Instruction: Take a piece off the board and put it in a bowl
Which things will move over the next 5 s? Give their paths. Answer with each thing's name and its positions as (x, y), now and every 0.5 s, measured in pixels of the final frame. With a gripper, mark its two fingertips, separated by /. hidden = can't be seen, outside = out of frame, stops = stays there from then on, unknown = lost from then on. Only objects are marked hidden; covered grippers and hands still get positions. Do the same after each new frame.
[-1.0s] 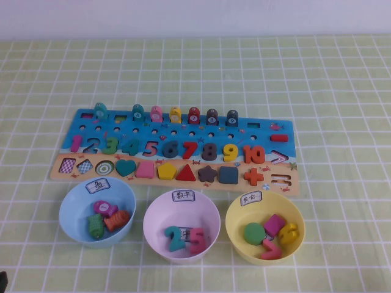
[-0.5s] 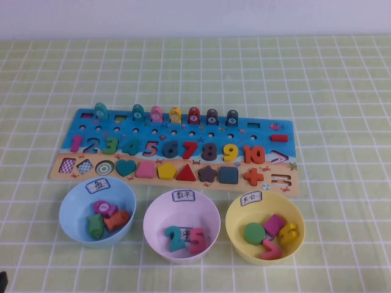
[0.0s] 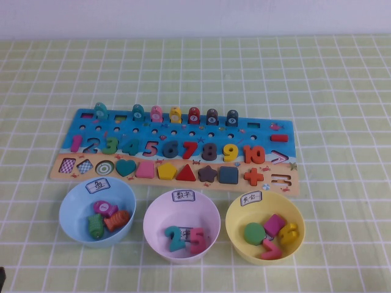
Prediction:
robot's left gripper: outside outside outside outside (25, 100)/(25, 100) (67, 90)/(78, 92) (83, 97)/(104, 101) (88, 101)/(108, 105) (92, 104)/(111, 107) (95, 110)/(110, 112) (96, 109)/(105, 110)

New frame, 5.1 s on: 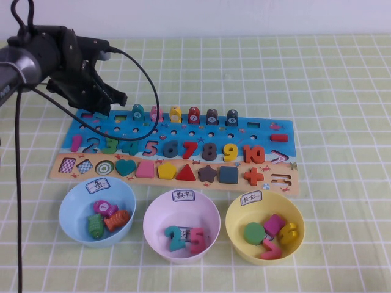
teal wooden fish piece: (101, 110) (95, 99) (90, 89) hidden hidden hidden (101, 233) stops
robot's left gripper: (97, 109)/(105, 110) (93, 94)/(101, 96) (82, 95)/(91, 97) (74, 156)/(85, 160) (88, 199)/(98, 202) (90, 211)/(114, 218) (60, 157)/(62, 158) (14, 241)/(14, 241) outside outside outside

